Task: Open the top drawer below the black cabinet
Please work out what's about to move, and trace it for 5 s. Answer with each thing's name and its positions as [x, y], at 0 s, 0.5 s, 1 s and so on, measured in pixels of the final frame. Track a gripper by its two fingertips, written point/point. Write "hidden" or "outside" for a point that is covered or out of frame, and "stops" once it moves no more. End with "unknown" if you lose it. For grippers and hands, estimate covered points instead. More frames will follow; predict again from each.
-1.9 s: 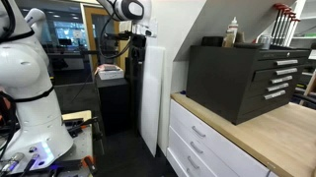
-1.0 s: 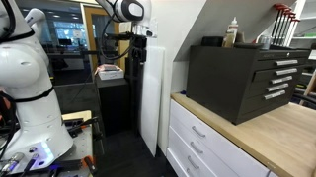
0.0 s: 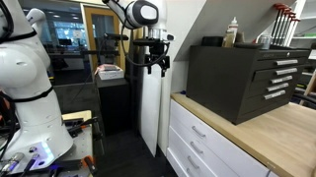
gripper: [163, 77]/[151, 74] [165, 78]/[150, 76] [165, 80]/[151, 78] [172, 93]/[158, 93] [173, 103]/[159, 104] [167, 100]/[154, 103] [164, 100]/[152, 105] [164, 101]/[152, 105] [169, 111]/[157, 115] [178, 116]/[167, 122] [184, 120]/[173, 127]

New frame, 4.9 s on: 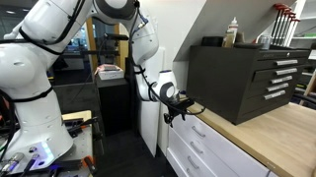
gripper: [183, 120]/[172, 126] [184, 120]/[174, 127] [186, 124]/[175, 131] [191, 129]/[180, 135] [196, 129]/[185, 135] [195, 128]/[184, 134] [194, 127]/[184, 134] [196, 127]/[186, 134] [196, 126]/[187, 134] [197, 127]/[188, 134] [200, 132]/[190, 140]

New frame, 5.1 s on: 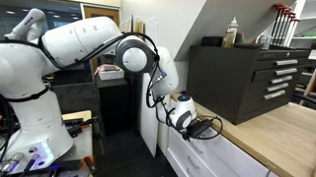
white drawer with metal handle: [207, 140] [207, 140] [207, 140] [207, 140] [207, 140] [207, 141] [205, 143] [204, 143] stops
gripper: [200, 133]/[190, 141] [199, 134]/[190, 142] [198, 133]/[194, 138] [198, 133]/[197, 134] [198, 133]/[197, 134] [196, 133]/[195, 135] [190, 136]/[189, 137] [185, 137]/[184, 138] [183, 138]/[182, 139] [182, 138]/[181, 139] [180, 138]/[179, 140]

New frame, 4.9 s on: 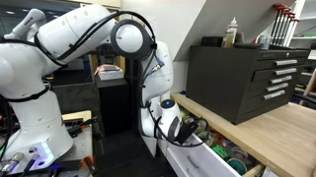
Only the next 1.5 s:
gripper: [181, 138]/[179, 140] [174, 134]/[169, 140] [171, 119]/[164, 129] [172, 114]/[165, 123]

